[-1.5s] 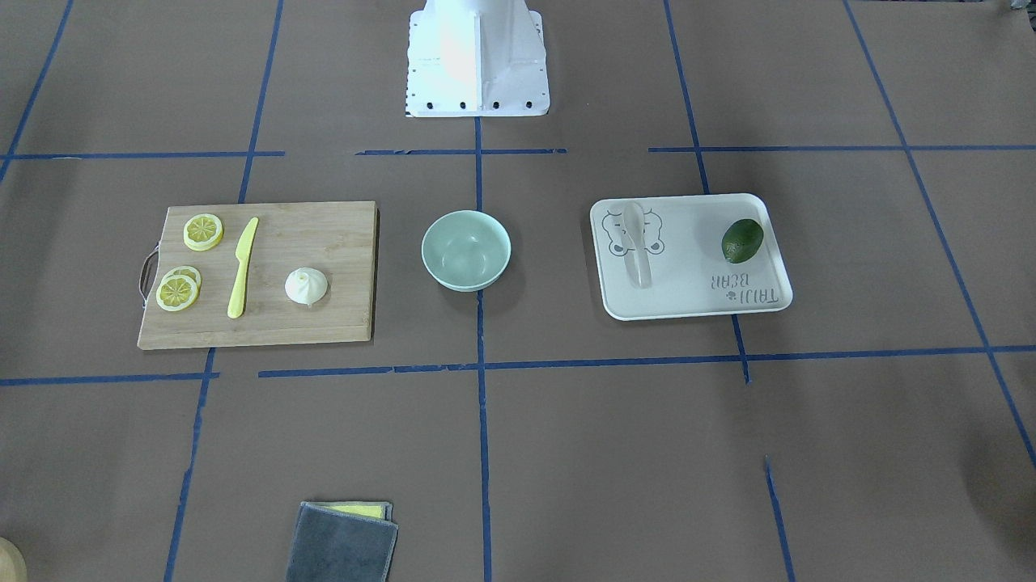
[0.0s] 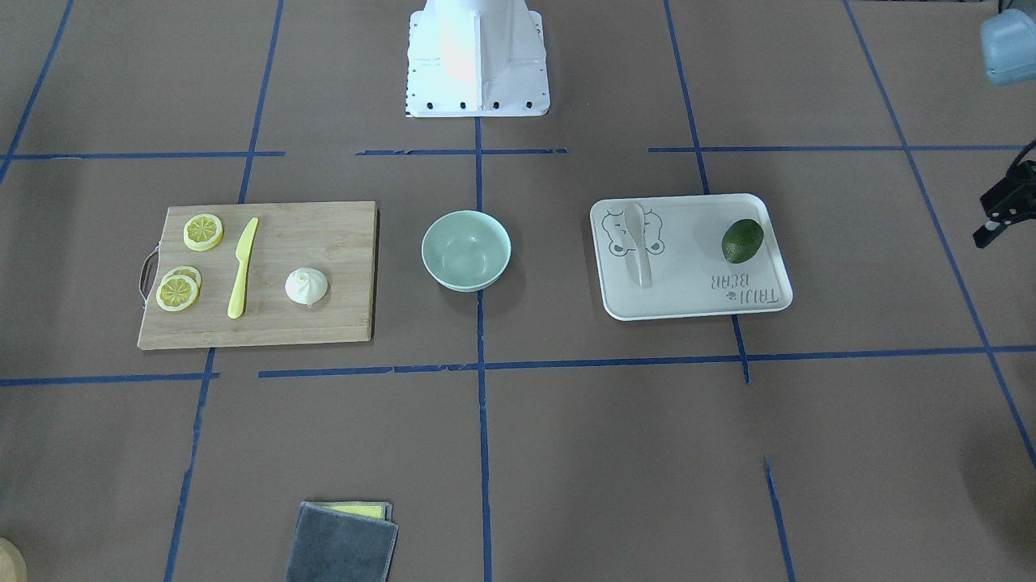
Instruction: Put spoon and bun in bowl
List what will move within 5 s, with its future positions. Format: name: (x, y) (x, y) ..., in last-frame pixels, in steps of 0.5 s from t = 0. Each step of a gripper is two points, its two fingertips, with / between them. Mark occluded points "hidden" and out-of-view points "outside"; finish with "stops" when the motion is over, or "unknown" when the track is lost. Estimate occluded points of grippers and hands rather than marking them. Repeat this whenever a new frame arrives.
white spoon: (636, 243) (636, 243) (636, 243) (636, 243) (636, 243) (636, 243) (636, 243) (638, 240) (643, 235) (622, 231) (576, 226)
robot's left gripper: (1014, 259)/(941, 243) (846, 257)/(782, 250) (728, 252)/(676, 255) (688, 261)/(643, 266) (668, 264)/(629, 268) (660, 264)/(628, 267) (654, 264)/(631, 266) (644, 261)/(634, 262) (648, 252)/(639, 253) (622, 247)/(612, 248) (571, 249)/(562, 251)
robot's right gripper: outside outside outside outside (33, 261)/outside (73, 265)/(11, 266) (107, 268)/(45, 267) (172, 271)/(109, 270) (245, 274)/(185, 272) (320, 279)/(263, 277) (341, 284)/(286, 283)

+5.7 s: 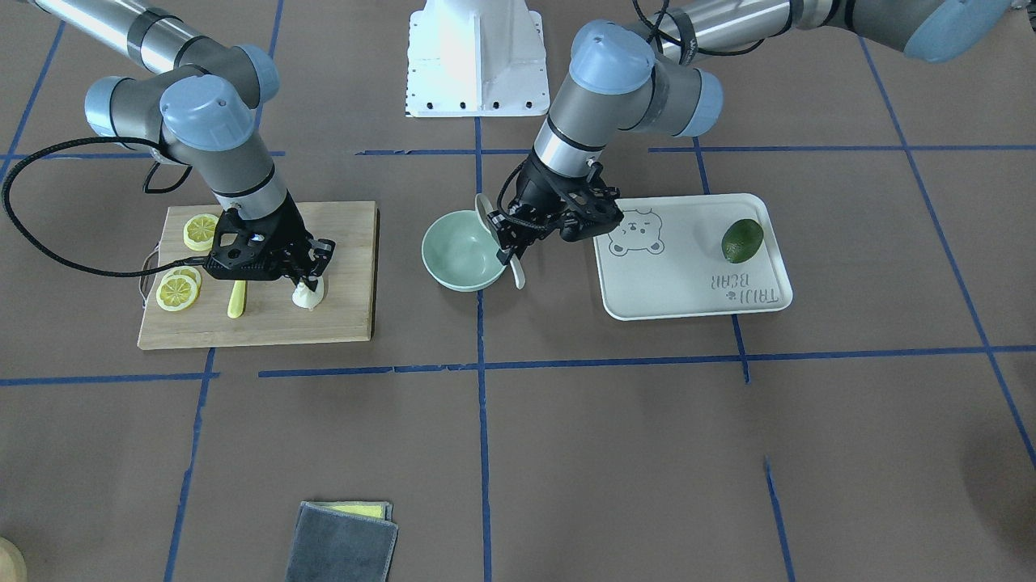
white spoon: (499, 239) (488, 253) (478, 267) stops
white round bun: (308, 289) (309, 290) (310, 291) (338, 283) (389, 270) (439, 256) (461, 250) stops
robot's left gripper: (512, 262)/(504, 265) (484, 276)/(476, 279) (489, 286)/(470, 291) (533, 259)/(486, 266) (636, 255)/(578, 258) (770, 275)/(705, 280) (838, 284)/(767, 287) (931, 285)/(855, 283) (1034, 283)/(958, 278) outside/(993, 263) outside
robot's right gripper: (316, 291)/(308, 290) (309, 295)/(301, 294) (310, 292)/(304, 292) (344, 286)/(338, 286) (425, 262)/(419, 263) (471, 254)/(461, 256) (490, 244)/(452, 251) (500, 230)/(443, 241) (455, 191)/(390, 198) (314, 205)/(241, 211) (136, 231)/(53, 241)

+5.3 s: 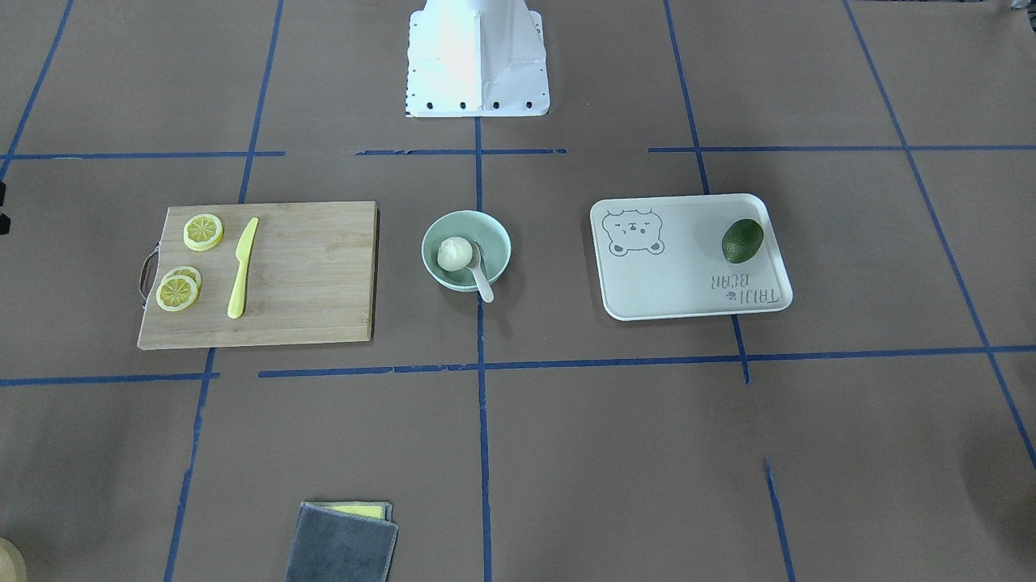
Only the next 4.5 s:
robot's right gripper: (22, 230)/outside outside outside outside stops

